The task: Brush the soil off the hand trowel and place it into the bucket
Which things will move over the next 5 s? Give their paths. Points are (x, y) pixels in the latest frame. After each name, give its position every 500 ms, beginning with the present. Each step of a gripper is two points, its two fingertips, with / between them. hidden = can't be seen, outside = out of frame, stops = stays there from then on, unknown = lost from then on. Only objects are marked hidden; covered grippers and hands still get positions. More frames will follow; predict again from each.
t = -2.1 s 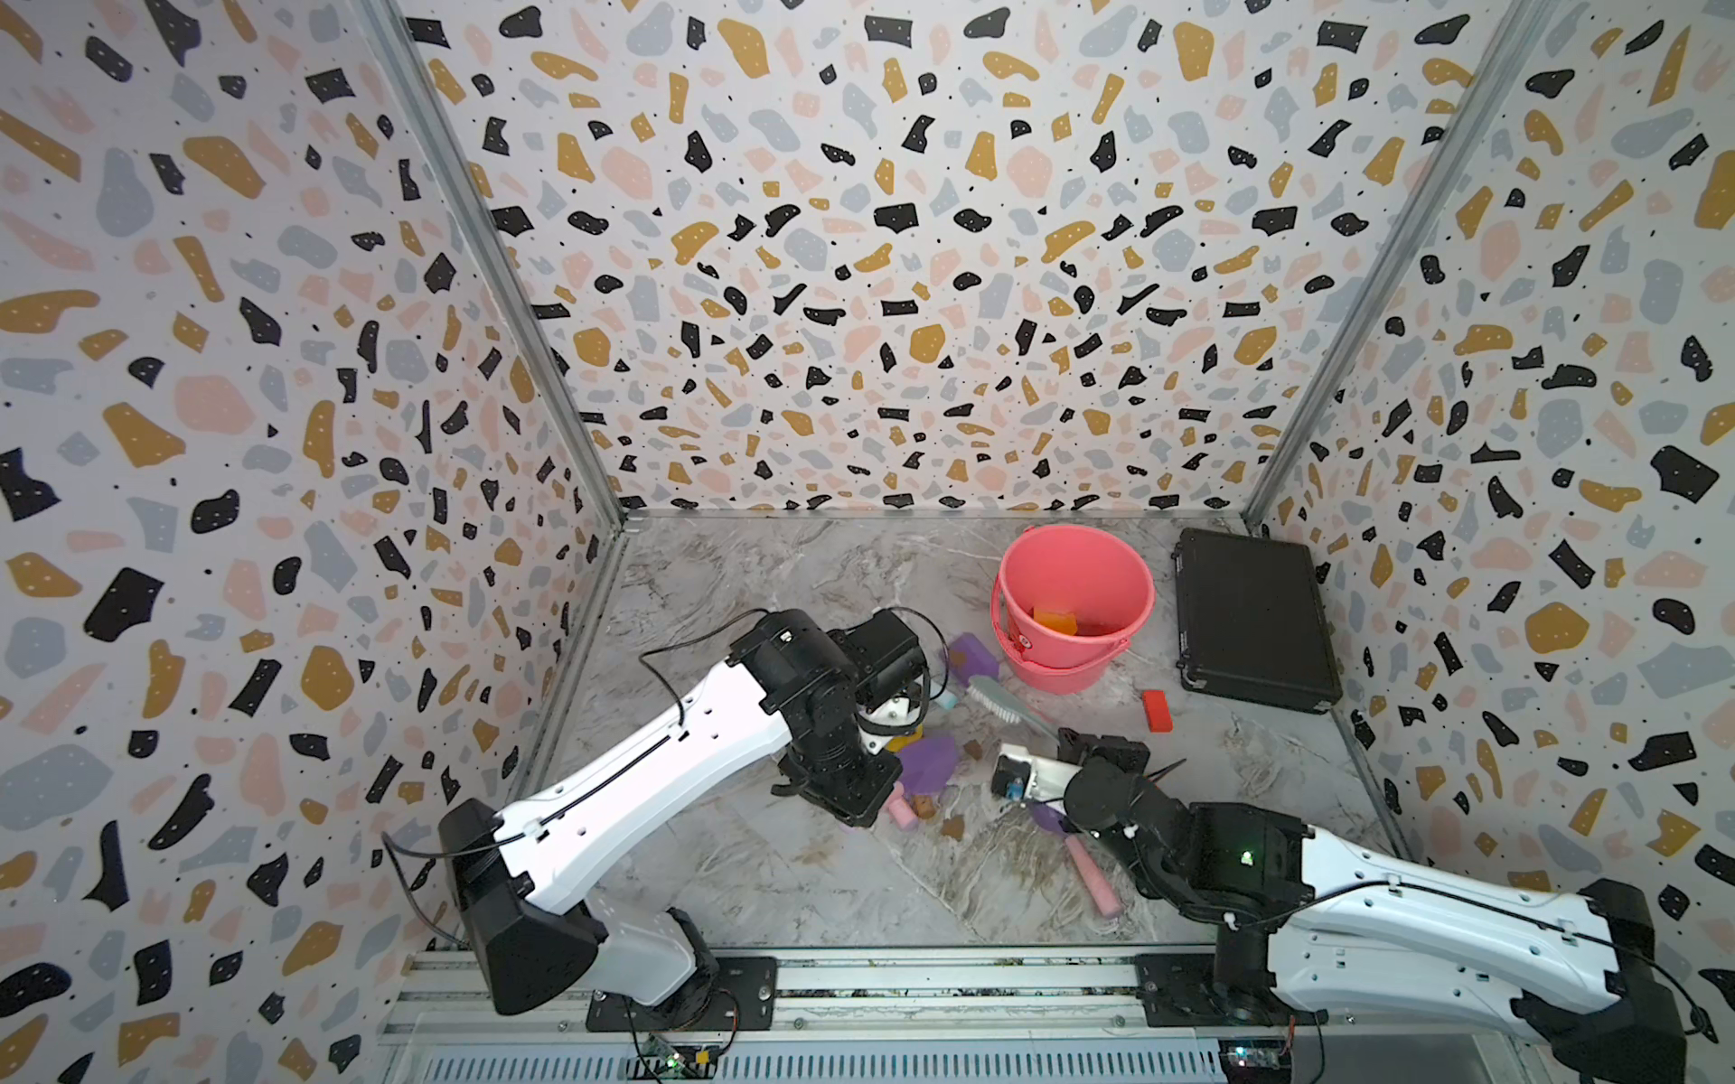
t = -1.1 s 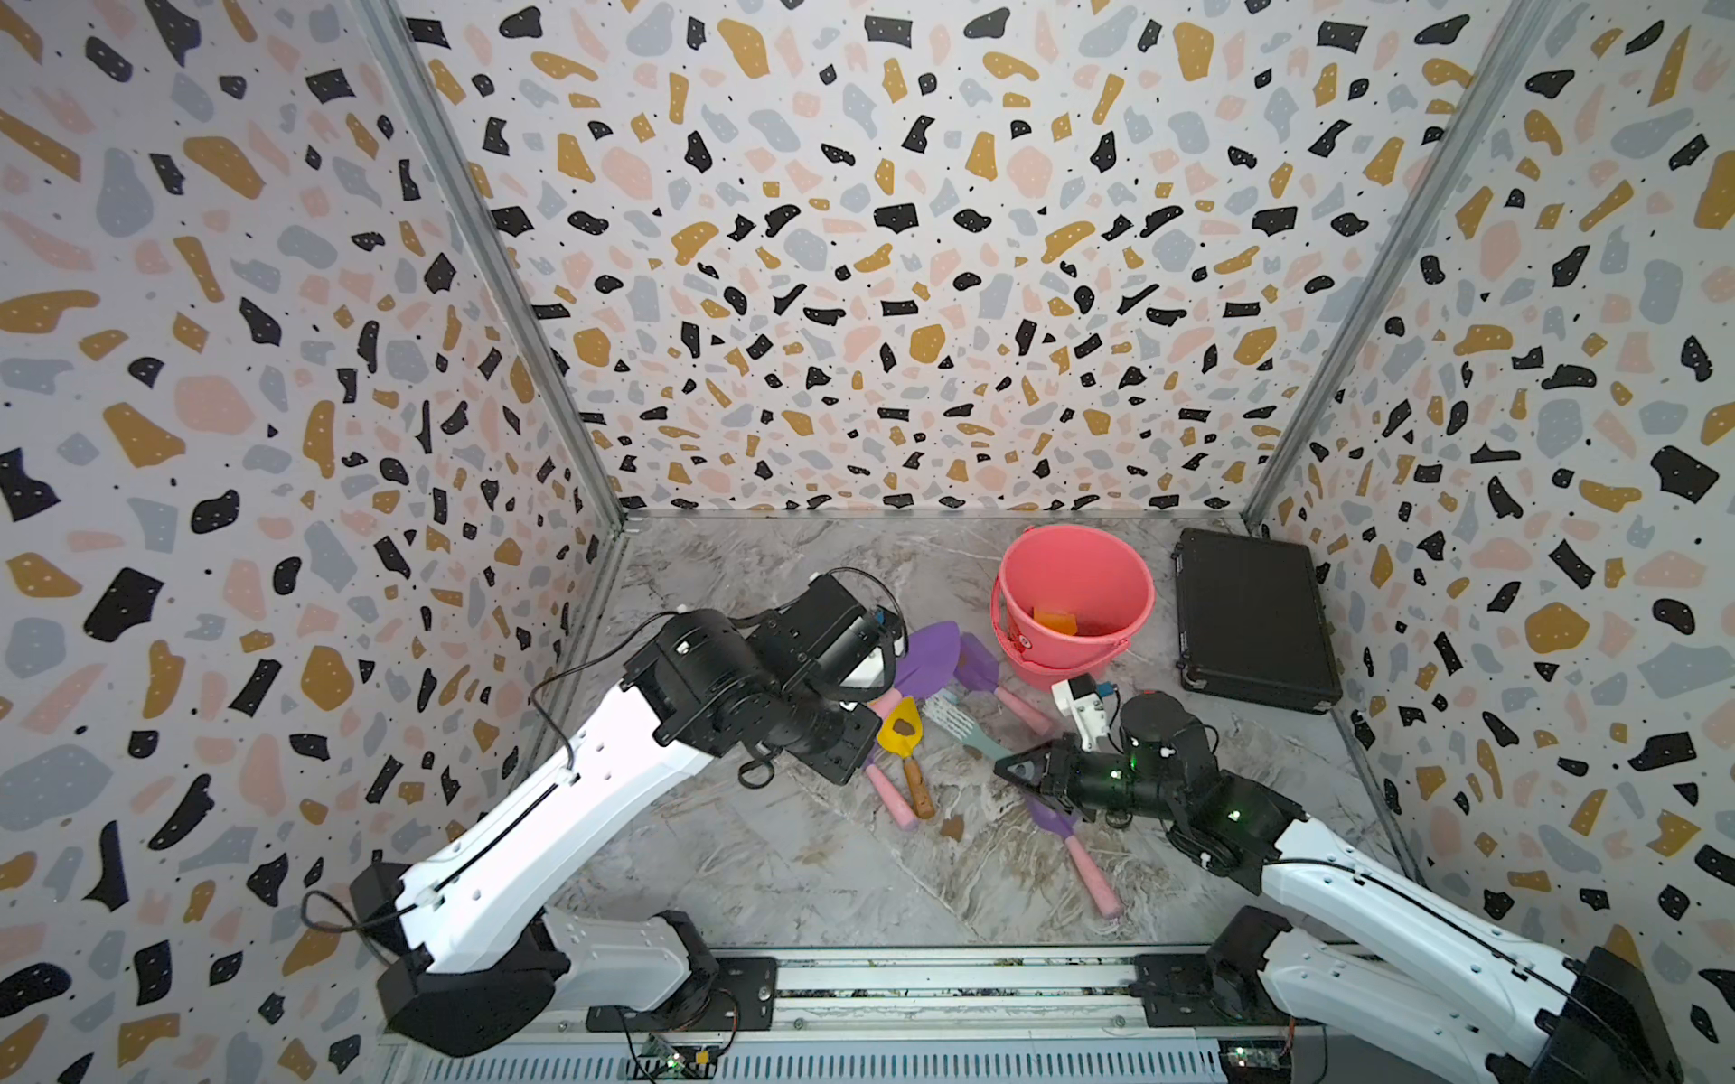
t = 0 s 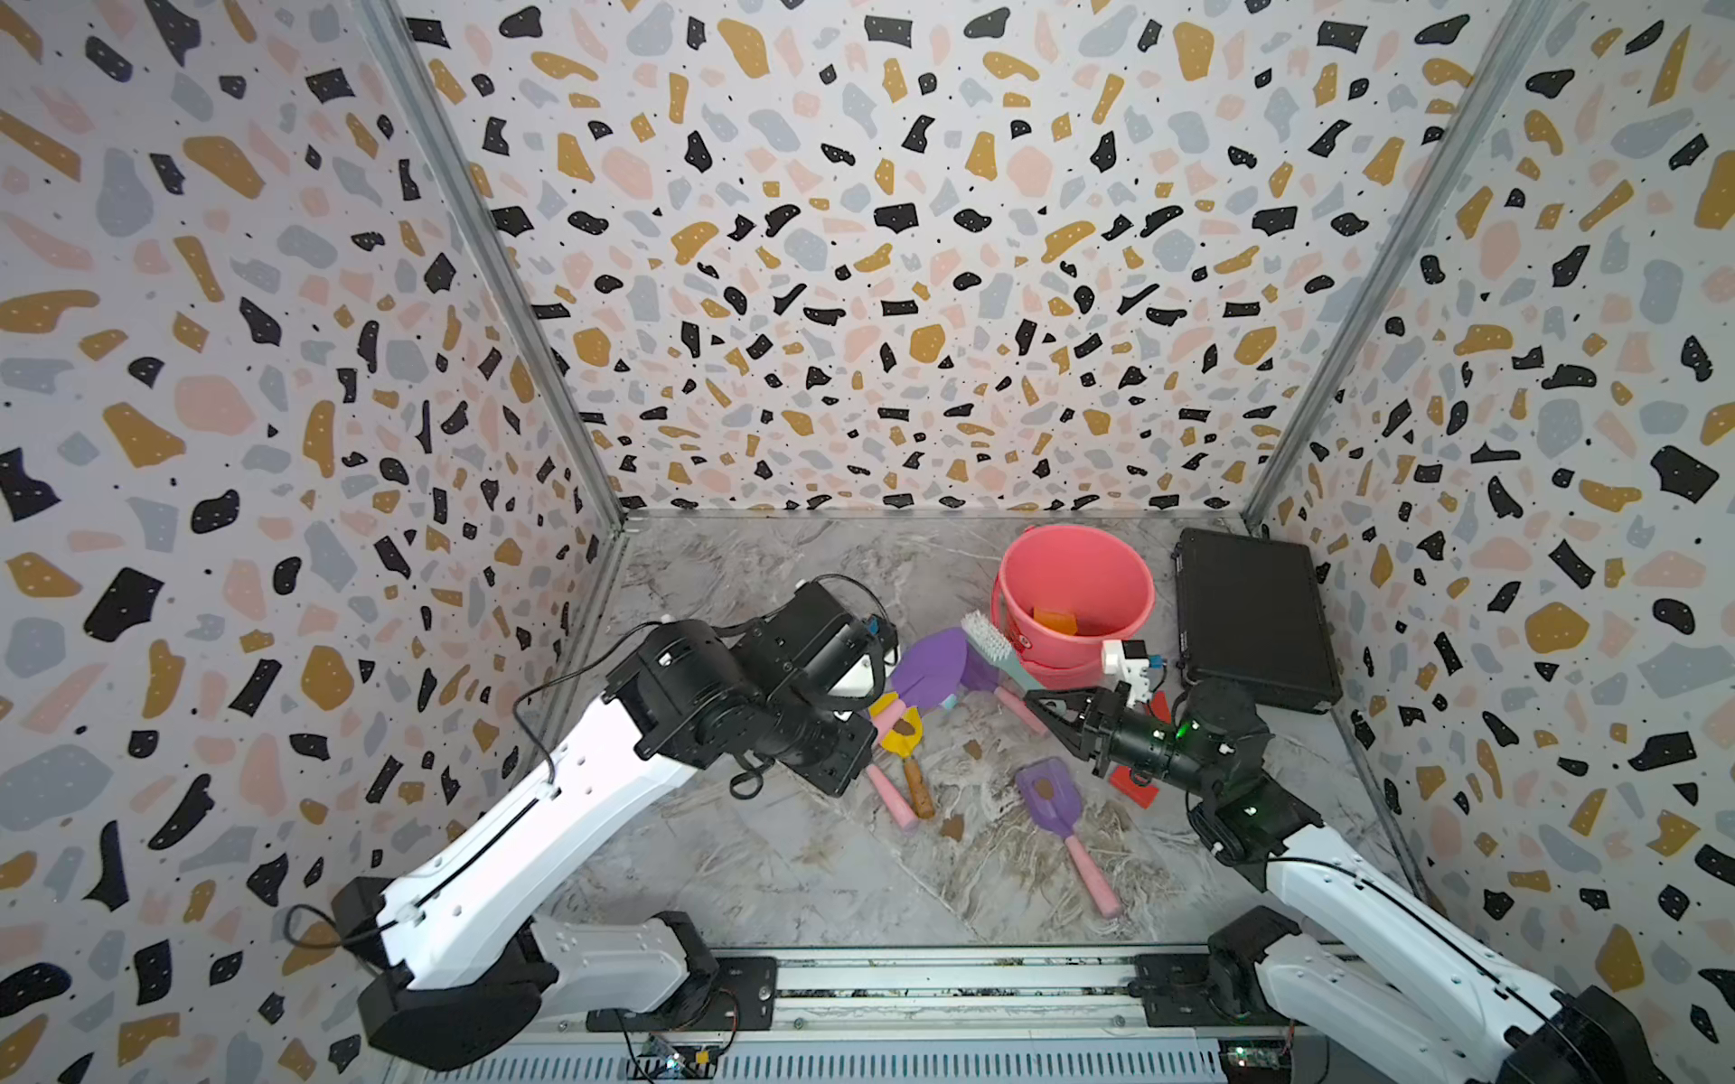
purple pointed trowel with pink handle: (908, 686) (911, 680) (913, 676) (897, 654) (882, 632) (902, 604) (1019, 562) (1084, 555) (1088, 590) (1088, 609) (1083, 618)
pale green brush with white bristles: (1017, 669) (1015, 680) (1018, 682) (1079, 666) (1140, 651) (1195, 646) (1234, 668) (1257, 689) (1260, 707) stops
robot's left gripper: (849, 749)/(866, 760) (860, 740)/(877, 750) (857, 754)/(874, 764) (827, 761)/(845, 770) (768, 760)/(787, 764) (891, 645)/(908, 643) (1034, 577)/(1046, 564) (1134, 581)/(1141, 564) (1135, 601)/(1140, 584) (1119, 628)/(1124, 612) (1123, 627)/(1129, 607)
robot's right gripper: (1027, 697)/(1027, 700) (1018, 723)/(1017, 725) (1023, 697)/(1023, 700) (1074, 668)/(1074, 670) (1127, 690)/(1131, 689) (1235, 673)/(1241, 672) (1247, 704)/(1253, 704) (1262, 745)/(1268, 746) (1264, 755)/(1270, 757) stops

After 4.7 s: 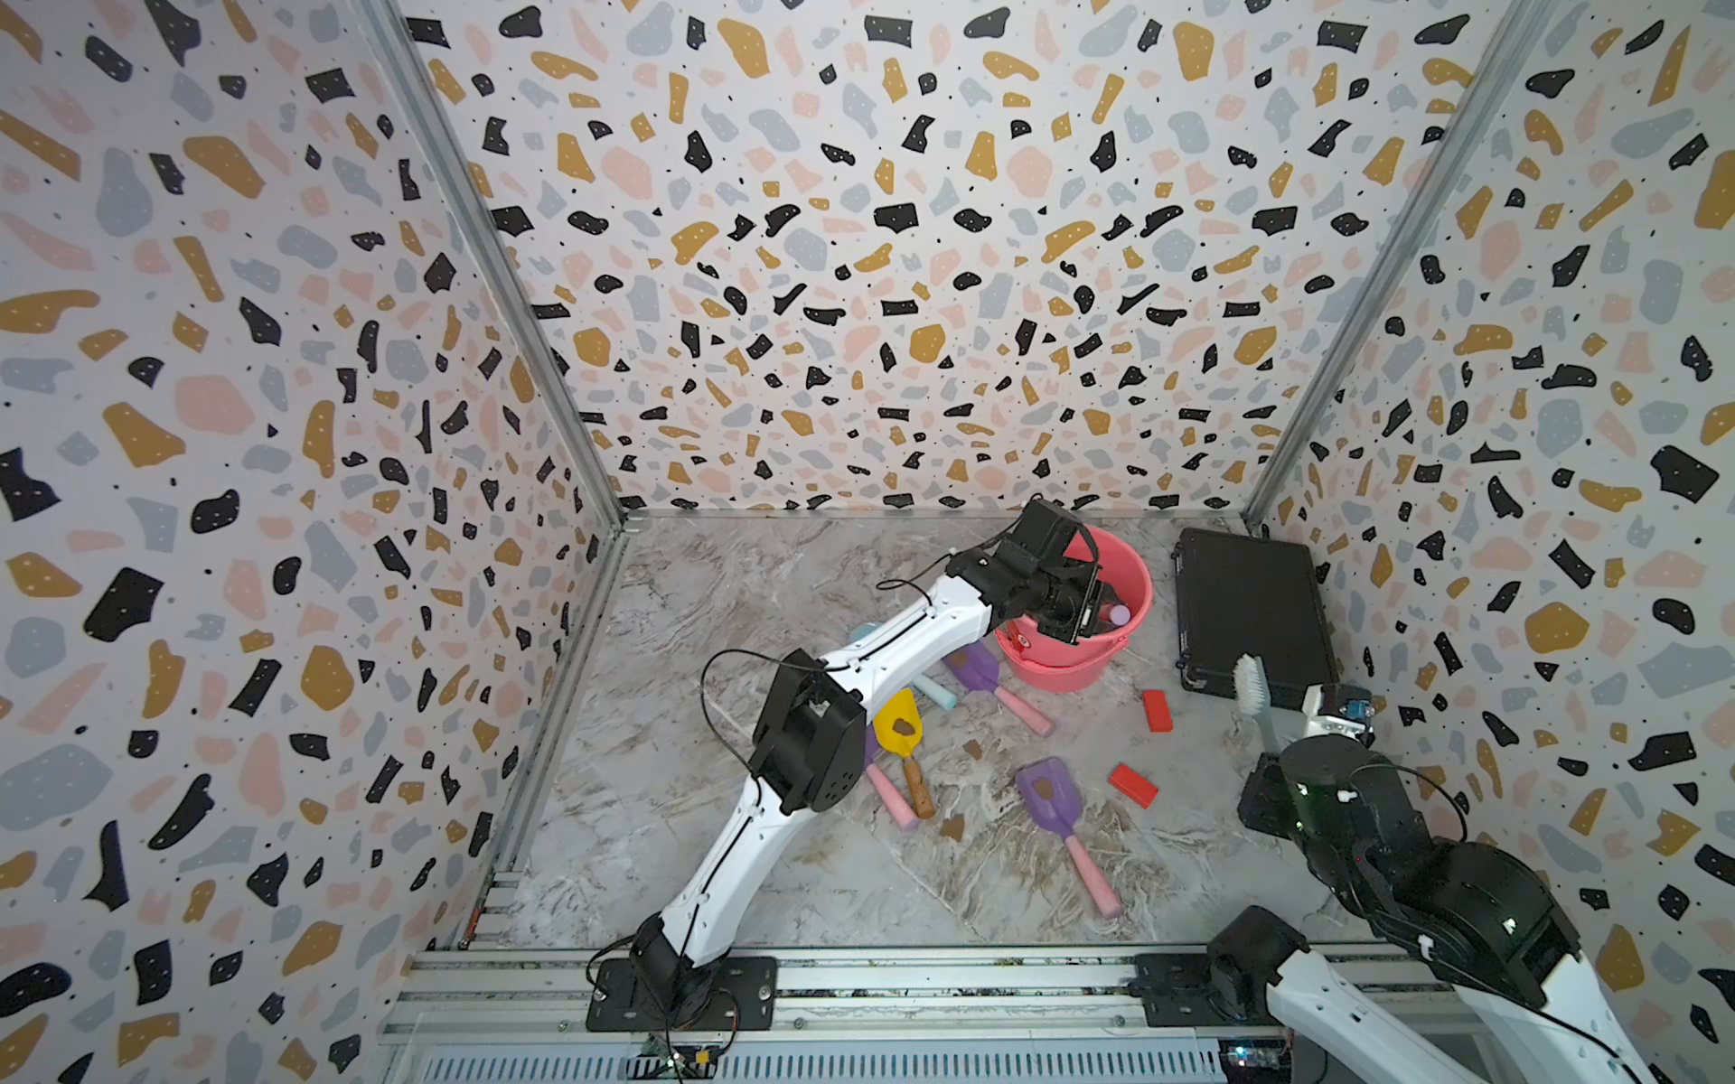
pale green brush with white bristles: (1258, 713) (1258, 712) (1260, 706) (1201, 672) (1068, 691) (1061, 684) (1068, 686) (1068, 686) (1066, 686) (1046, 688) (1006, 713)
robot's left gripper: (1121, 626)/(1126, 611) (1121, 631)/(1131, 599) (1119, 606)/(1142, 552) (1030, 564)/(1082, 523) (826, 709)/(885, 684) (841, 795)/(883, 777) (875, 817)/(912, 803) (876, 822)/(904, 812) (872, 819)/(887, 814) (874, 784)/(892, 783) (847, 817)/(865, 822)
robot's right gripper: (1260, 758)/(1266, 760) (1262, 759)/(1268, 760) (1266, 754)/(1272, 756) (1217, 724)/(1223, 723) (1101, 730)/(1105, 727) (1089, 722)/(1093, 720) (1100, 728)/(1104, 725) (1102, 728)/(1106, 726) (1100, 730)/(1104, 727) (1086, 720)/(1089, 716) (1057, 734)/(1059, 729)

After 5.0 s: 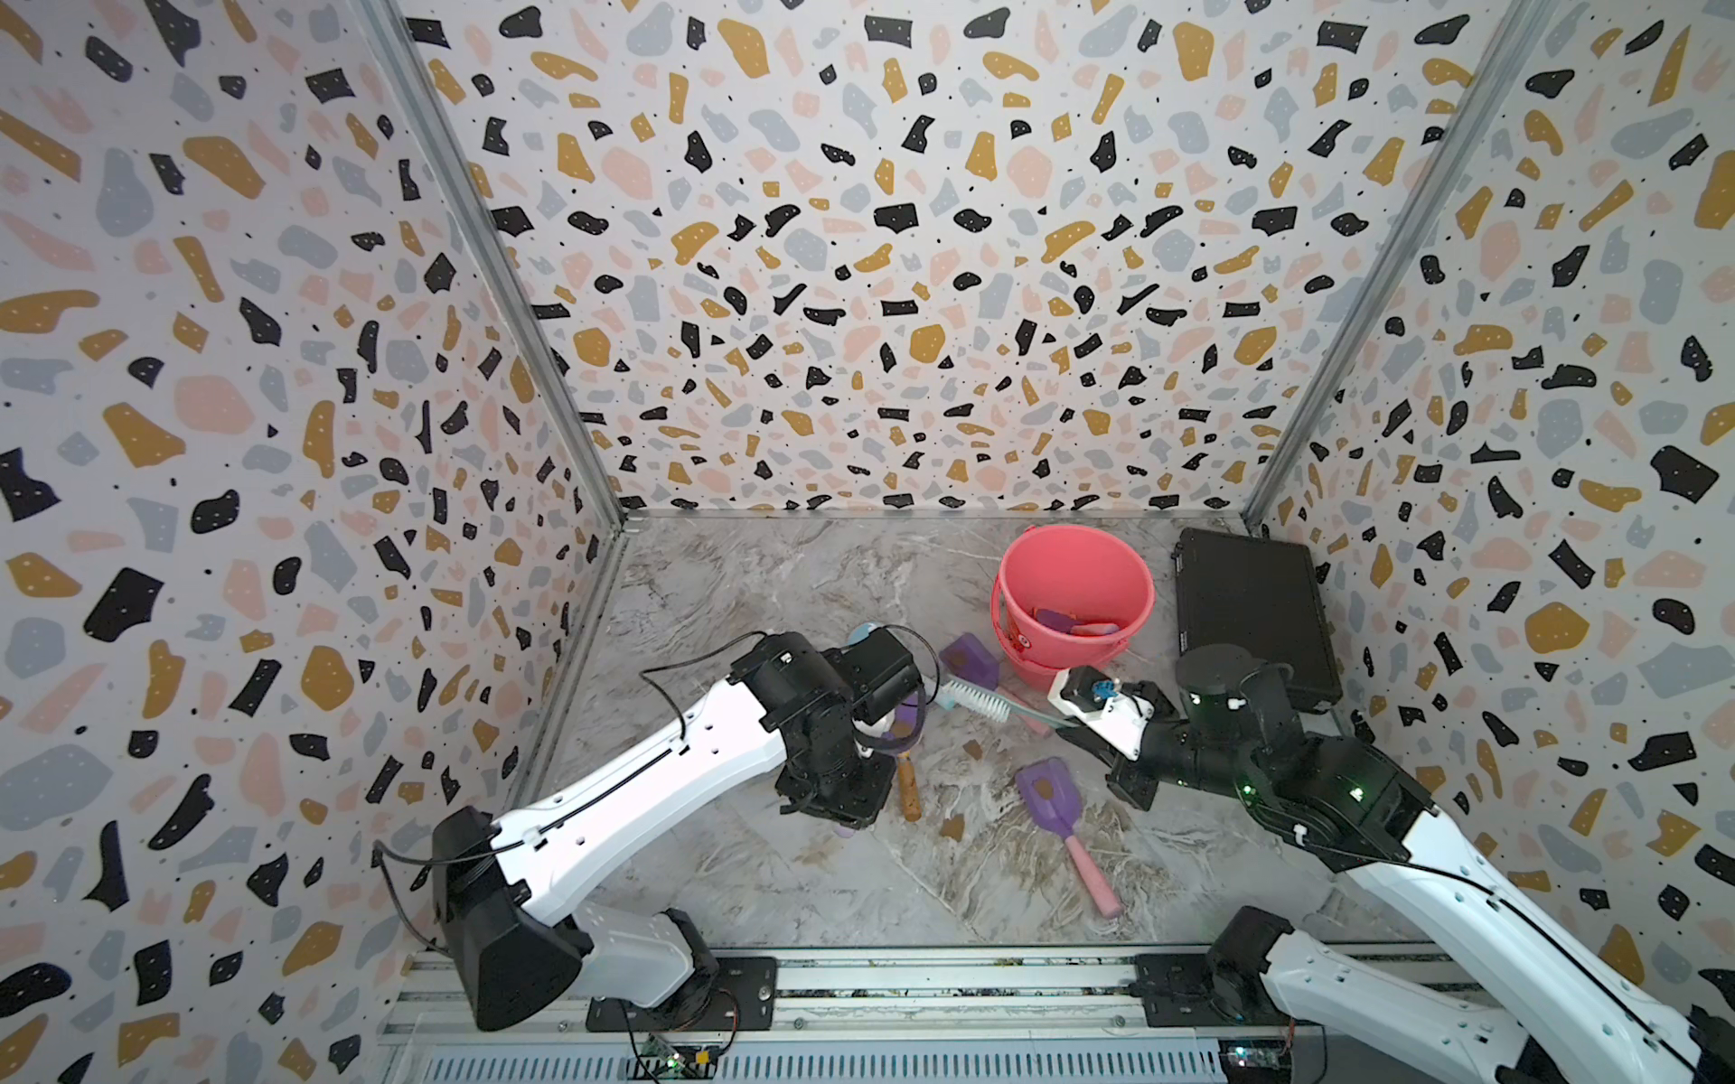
purple square trowel with pink handle: (878, 751) (867, 785) (863, 793) (869, 794) (894, 788) (907, 771) (909, 777) (903, 756) (906, 715) (911, 683) (912, 686)
pale green brush with white bristles: (1006, 713) (974, 753) (953, 770) (962, 770) (1006, 741) (988, 767) (1001, 775) (1038, 759) (1036, 730) (987, 729) (1005, 691)
robot's left gripper: (847, 817)/(865, 822) (828, 835)/(845, 843) (826, 841)/(843, 849) (827, 837)/(844, 846) (850, 830)/(866, 839) (871, 816)/(887, 826) (867, 807)/(884, 817) (859, 793)/(876, 803) (861, 746)/(878, 755) stops
robot's right gripper: (1057, 734)/(1059, 729) (1006, 762)/(1007, 756) (975, 767)/(975, 762) (994, 772)/(993, 767) (1053, 752)/(1052, 748) (1015, 766)/(1014, 761) (1041, 785)/(1040, 780) (1077, 761)/(1078, 756) (1076, 723)/(1080, 720) (1007, 760)/(1010, 760) (995, 718)/(996, 720)

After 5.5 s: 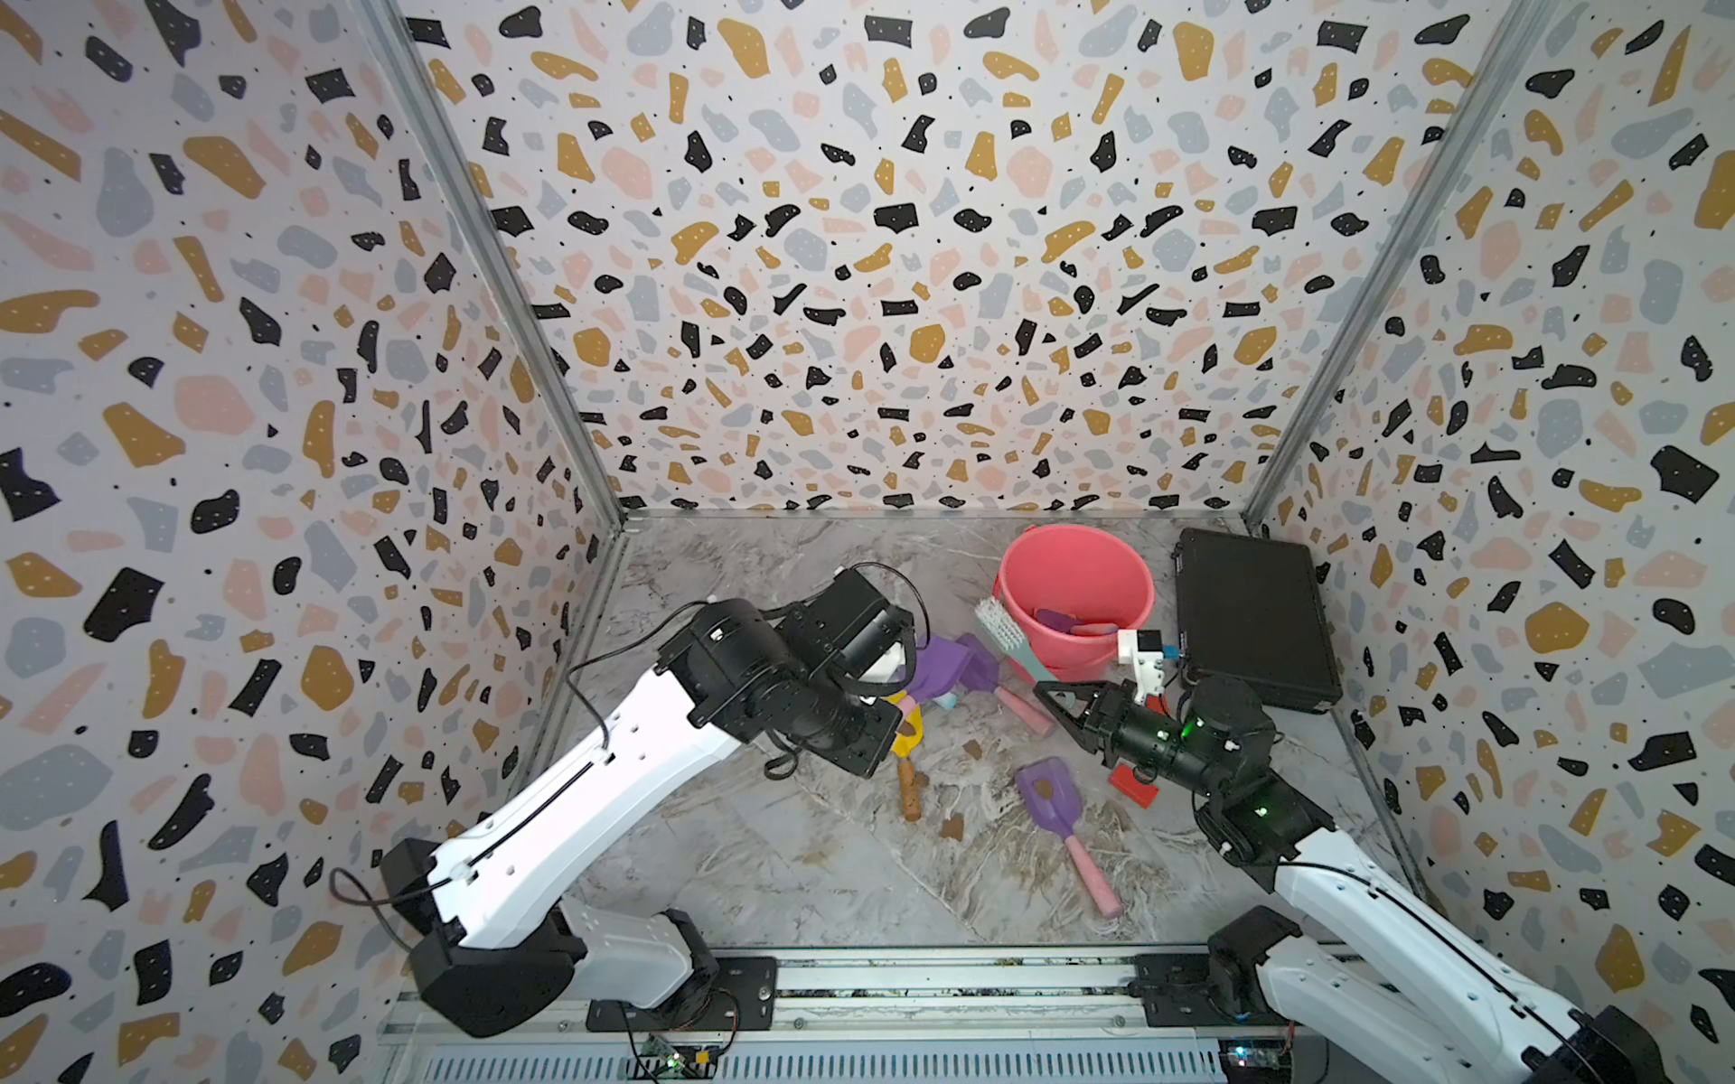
purple square trowel with pink handle: (914, 688) (916, 667) (919, 667) (916, 694) (918, 729) (917, 748) (918, 743) (973, 652) (1045, 565) (1085, 562) (1086, 582)
pale green brush with white bristles: (1022, 656) (995, 699) (1005, 686) (1039, 638) (1016, 697) (993, 731) (1027, 722) (1127, 658) (1204, 624) (1247, 634) (1261, 641)
robot's left gripper: (866, 739)/(883, 748) (870, 718)/(887, 726) (878, 728)/(895, 736) (869, 755)/(886, 763) (860, 778)/(875, 789) (863, 785)/(877, 796) (858, 786)/(873, 797) (914, 704)/(930, 713) (1041, 603)/(1058, 600) (1116, 594)/(1125, 579) (1120, 611)/(1125, 595)
robot's right gripper: (1036, 689)/(1036, 691) (1007, 721)/(1007, 723) (1007, 705)/(1007, 708) (1058, 675)/(1058, 677) (1037, 739)/(1040, 735) (1040, 749)/(1042, 743) (1075, 733)/(1075, 728) (1152, 681)/(1157, 679) (1214, 659)/(1219, 661) (1248, 683)/(1253, 685) (1258, 688)/(1263, 690)

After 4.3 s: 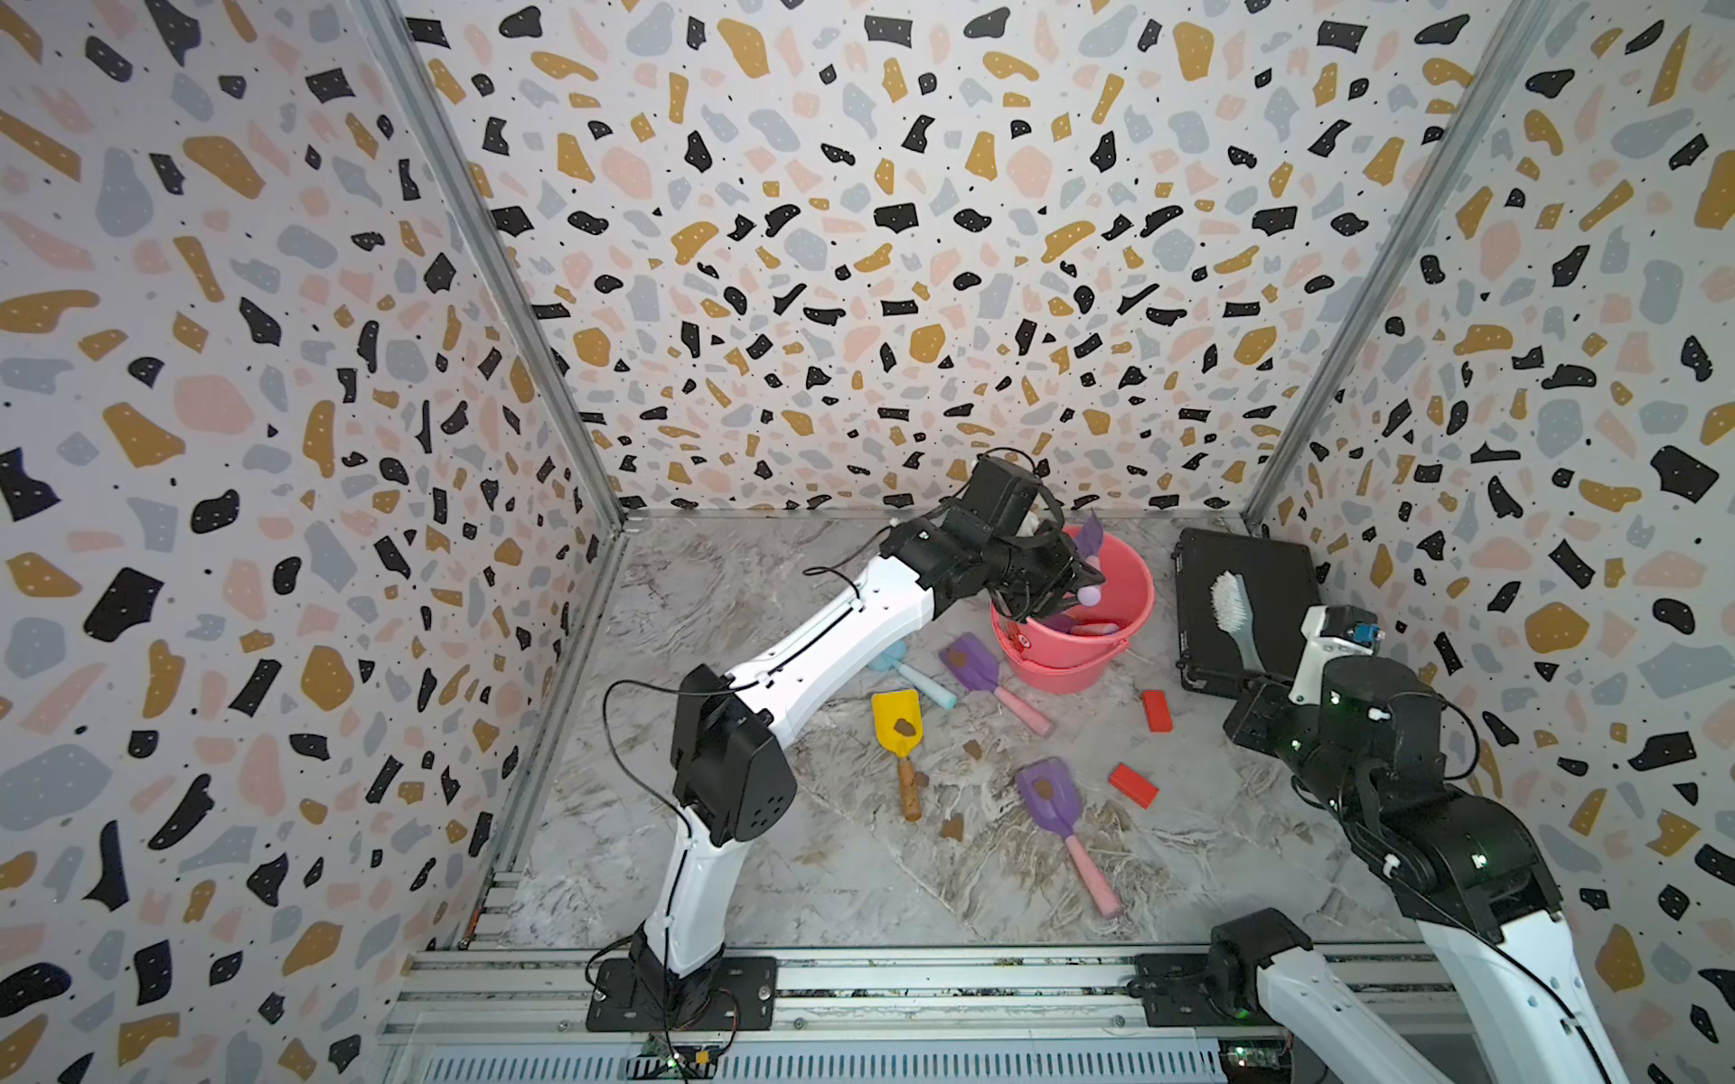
purple square trowel with pink handle: (1084, 556) (1086, 575) (1087, 595) (1083, 606) stops
pale green brush with white bristles: (1242, 631) (1256, 639) (1271, 646) (1271, 642) (1260, 636) (1216, 633) (1171, 629) (1136, 626) stops
robot's left gripper: (1097, 597)/(1108, 585) (1123, 598)/(1129, 582) (1122, 614)/(1126, 598) (1123, 619)/(1136, 572) (1075, 554)/(1108, 501) (879, 643)/(930, 613) (865, 767)/(911, 753) (886, 802)/(928, 796) (893, 808)/(924, 808) (888, 808)/(905, 810) (884, 788)/(899, 789)
robot's right gripper: (1240, 675)/(1245, 676) (1255, 685)/(1261, 687) (1267, 695)/(1272, 697) (1279, 694)/(1285, 696) (1267, 687)/(1273, 687) (1180, 668)/(1185, 668) (1154, 666)/(1159, 666) stops

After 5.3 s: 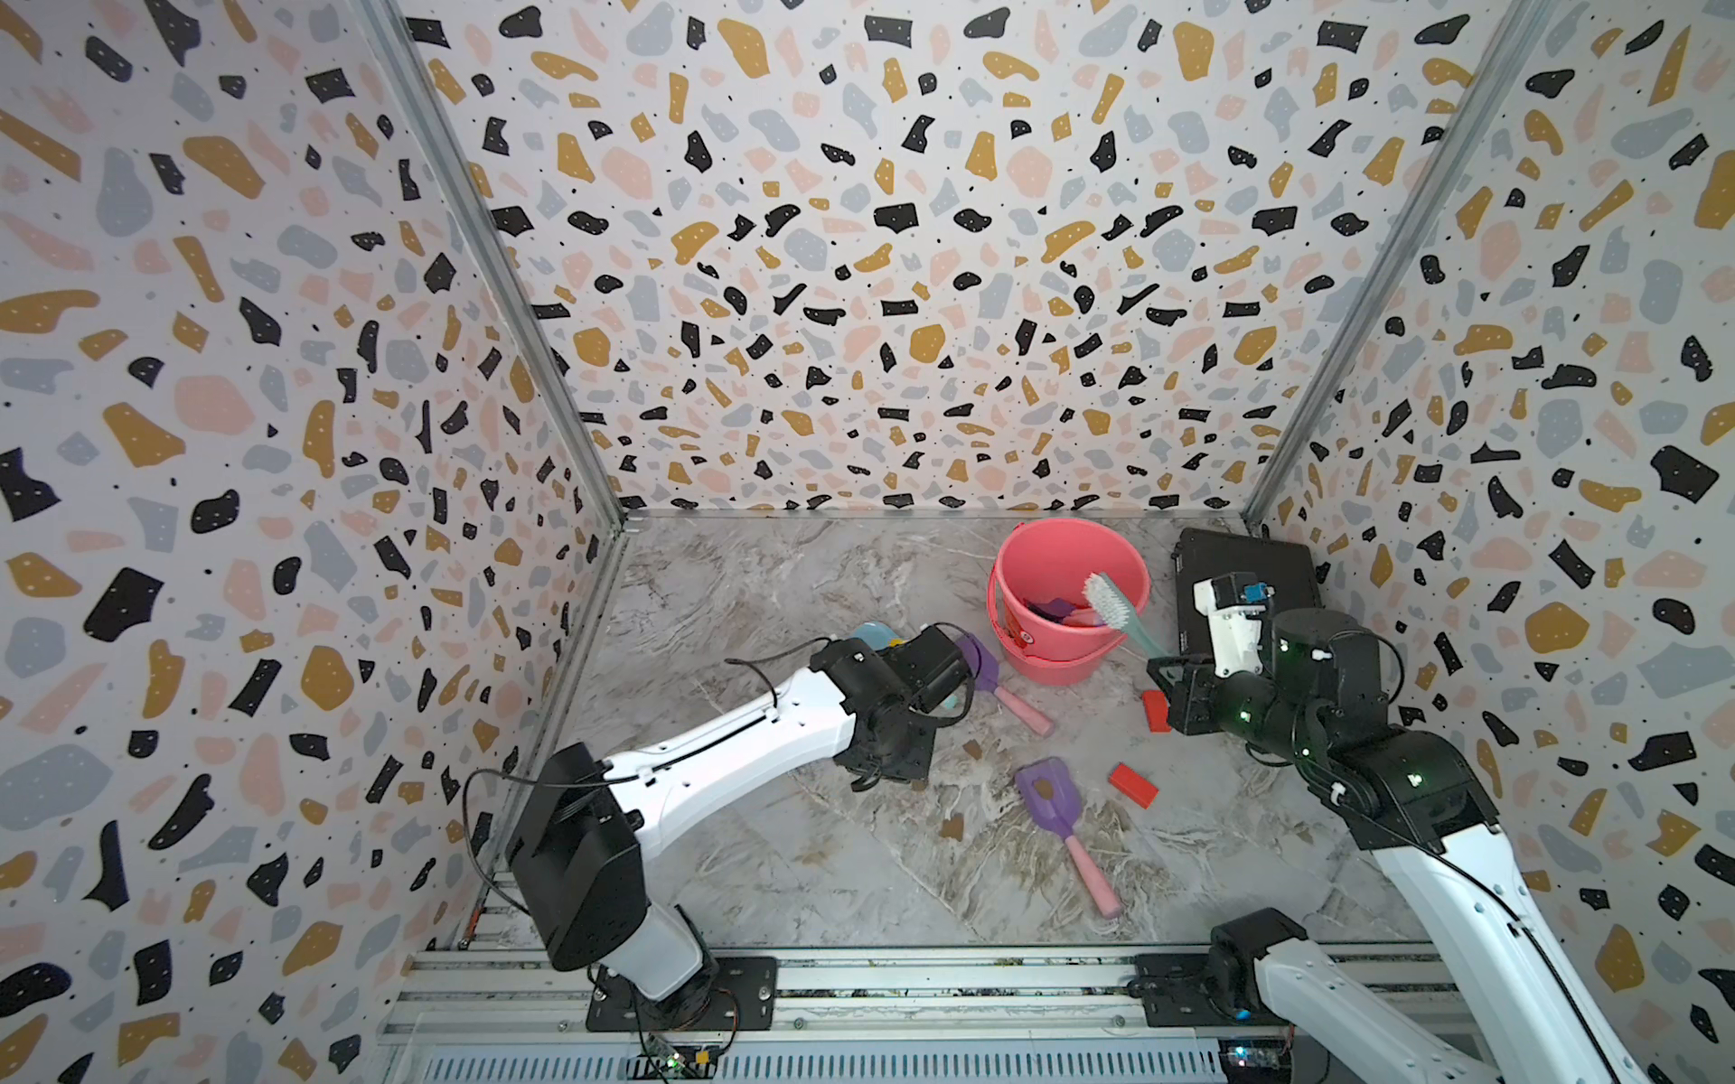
yellow trowel with wooden handle: (895, 699) (890, 712) (887, 729) (889, 739) (891, 748) (875, 775) (865, 789) (865, 796) (865, 787) stops
pale green brush with white bristles: (1128, 623) (1064, 646) (998, 711) (975, 739) (952, 768) (969, 751) (960, 756) (957, 779) (977, 735) (946, 765) (974, 744)
robot's left gripper: (885, 764)/(900, 766) (854, 770)/(870, 776) (838, 795)/(853, 803) (836, 812)/(851, 820) (836, 816)/(852, 823) (829, 828)/(845, 836) (828, 828)/(843, 836) (828, 827)/(843, 835) (825, 823)/(841, 831) (829, 809)/(845, 817) (821, 800)/(836, 809)
robot's right gripper: (1147, 666)/(1151, 666) (1100, 677)/(1104, 674) (1015, 736)/(1017, 730) (979, 757)/(980, 751) (980, 771)/(980, 765) (1012, 757)/(1012, 752) (983, 757)/(983, 752) (992, 780)/(991, 775) (1005, 735)/(1005, 730) (970, 774)/(970, 769) (1012, 748)/(1011, 743)

